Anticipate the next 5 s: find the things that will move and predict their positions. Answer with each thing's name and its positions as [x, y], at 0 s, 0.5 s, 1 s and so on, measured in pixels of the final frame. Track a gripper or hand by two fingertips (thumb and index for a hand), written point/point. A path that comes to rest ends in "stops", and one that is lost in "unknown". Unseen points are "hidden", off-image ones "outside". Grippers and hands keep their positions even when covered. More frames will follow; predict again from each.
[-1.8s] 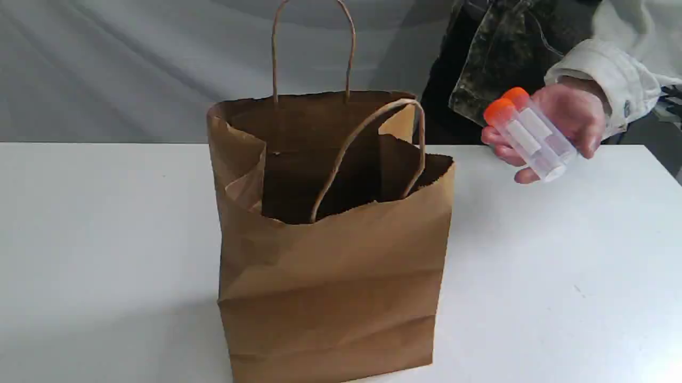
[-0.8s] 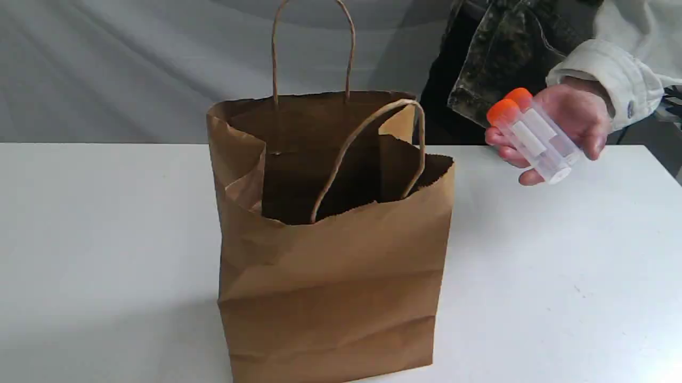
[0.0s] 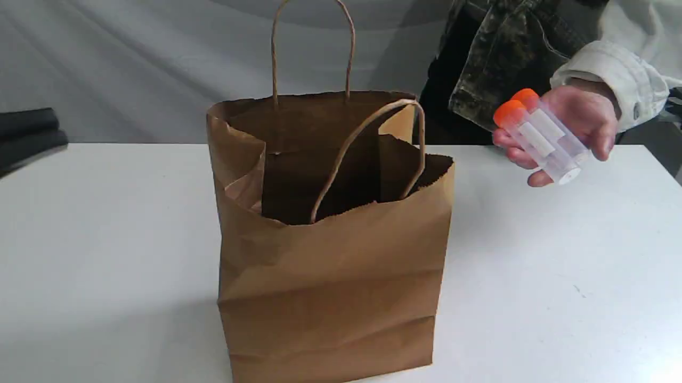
brown paper bag: [329, 237] [329, 237] [329, 237] [329, 237] [329, 237] [329, 237] [328, 239] [326, 244] [333, 242] [337, 246] [338, 249]
clear tube with orange cap: [536, 141] [539, 142] [541, 143] [542, 143] [542, 143] [541, 143] [542, 144] [543, 145] [545, 145] stops
left gripper: [67, 139]/[55, 117] [51, 161]/[47, 142] [110, 181]/[98, 149] [218, 199]/[189, 144] [325, 189]/[274, 122] [399, 151]/[335, 93] [407, 161]/[358, 118] [389, 206]/[357, 185] [370, 169]/[348, 154] [373, 137]/[352, 124] [376, 124]/[355, 114]
hand on the right: [602, 159]/[530, 182] [605, 159]/[532, 183] [608, 159]/[534, 183] [609, 159]/[535, 183] [610, 159]/[535, 183] [608, 159]/[534, 183] [609, 159]/[534, 184] [610, 160]/[536, 185] [613, 160]/[539, 186] stops

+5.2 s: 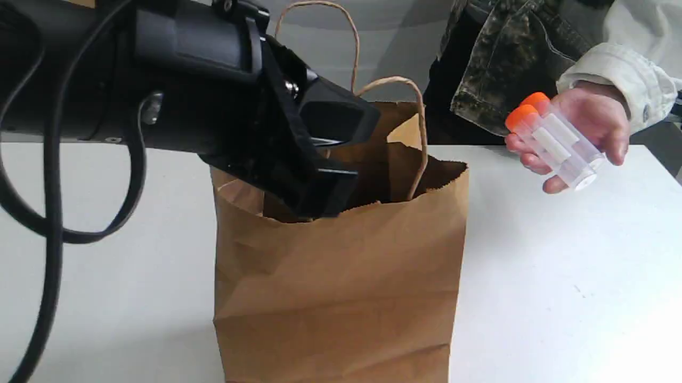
brown paper bag: [338, 250] [340, 253] [340, 251] [340, 251] [340, 251] [340, 250] [338, 251] [330, 259] [321, 264] [293, 246] [289, 221]
left gripper: [377, 119]/[357, 110] [379, 128]/[360, 117] [383, 128]/[362, 117] [383, 128]/[363, 117] [384, 128]/[364, 117] [385, 128]/[365, 117] [386, 128]/[365, 117] [385, 129]/[366, 118] [395, 119]/[378, 109] [443, 57]/[429, 47] [447, 24]/[434, 16]
right gripper: outside outside outside outside outside [484, 12]/[502, 33] [422, 70]/[459, 95] [384, 141]/[420, 161] [417, 163]/[437, 170] [416, 178]/[435, 190] [433, 191]/[452, 205]
hand on the right: [618, 163]/[545, 188] [618, 163]/[545, 187] [617, 162]/[543, 186] [614, 161]/[540, 185] [612, 160]/[537, 184] [612, 162]/[537, 187] [613, 164]/[538, 190] [613, 166]/[539, 193] [605, 160]/[538, 190] [571, 130]/[539, 176] [522, 27]/[500, 35]

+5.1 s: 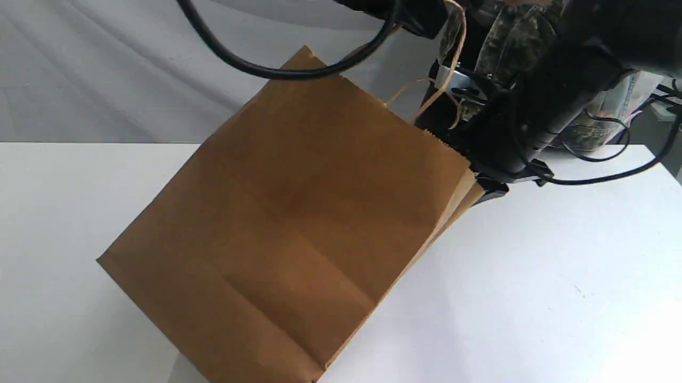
brown paper bag: [290, 216] [291, 218] [310, 217] [348, 216] [369, 212] [389, 202] [398, 211] stops
left gripper: [445, 19]/[433, 11] [446, 21]/[434, 12] [443, 22]/[431, 12] [438, 23]/[424, 13] [452, 45]/[434, 37] [473, 83]/[446, 74] [478, 88]/[436, 80] outside outside outside outside
right gripper: [437, 194]/[456, 207] [437, 189]/[456, 202] [429, 166]/[447, 177] [422, 130]/[439, 140] [428, 130]/[444, 137] [434, 127]/[453, 134] [432, 105]/[460, 118] [424, 81]/[462, 95] [417, 55]/[465, 64] outside outside
hand on the right: [511, 2]/[490, 0] outside outside [539, 145]/[549, 155] [533, 137]/[544, 155] [511, 114]/[526, 139] [500, 105]/[516, 123] [498, 91]/[511, 103] [501, 75]/[509, 84] [502, 72]/[510, 80] [503, 70]/[511, 78]
hand on the left: outside outside outside outside outside outside [321, 74]/[310, 84] [318, 76]/[306, 86] [313, 78]/[302, 89] [310, 78]/[299, 90] [305, 79]/[294, 90]

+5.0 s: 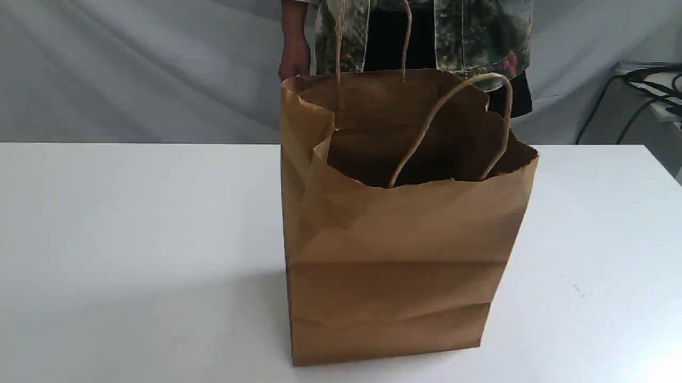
hand on the right: [503, 70]/[511, 78] [507, 70]/[516, 77] [506, 72]/[514, 80] [503, 72]/[511, 80] [501, 73]/[509, 80] [500, 74]/[508, 81] outside outside [518, 90]/[520, 102] [517, 89]/[516, 106] [535, 70]/[531, 93]
hand on the left: [305, 79]/[294, 90] [315, 79]/[305, 90] [312, 79]/[300, 89] [311, 78]/[299, 89] [310, 78]/[299, 90] [310, 79]/[300, 91] [314, 80]/[303, 92] [318, 81]/[307, 93] [322, 87]/[311, 100] [331, 87]/[322, 101] [336, 90]/[327, 104]

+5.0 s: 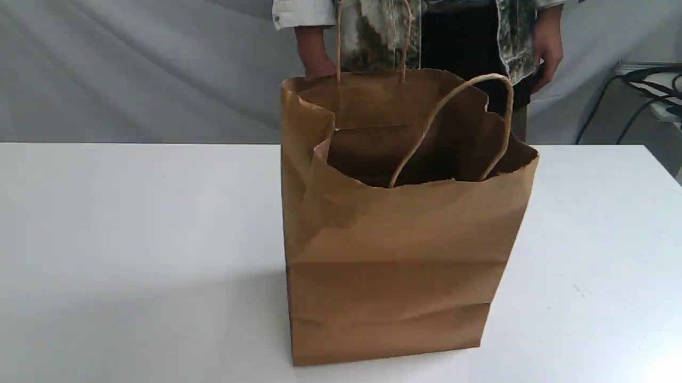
hand on the right: [535, 70]/[531, 93] [561, 85]/[554, 106] outside outside outside outside outside outside outside outside outside
hand on the left: [336, 90]/[327, 104] [360, 85]/[350, 100] [443, 81]/[428, 98] [468, 81]/[448, 98] [442, 70]/[453, 85] [462, 70]/[467, 84] [468, 67]/[473, 80] [467, 62]/[471, 73] [467, 56]/[470, 67] [448, 59]/[452, 69] [403, 75]/[391, 90]

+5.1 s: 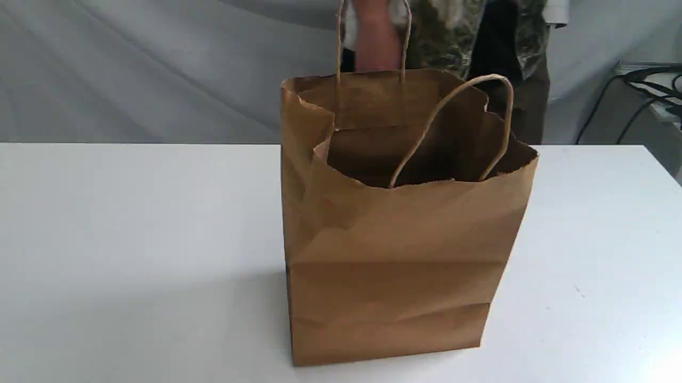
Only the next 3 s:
hand on the left: [394, 79]/[378, 94] [266, 95]/[263, 112] [279, 114]/[278, 130] [273, 112]/[272, 128] [266, 111]/[266, 127] [260, 111]/[258, 127] [256, 111]/[254, 126]

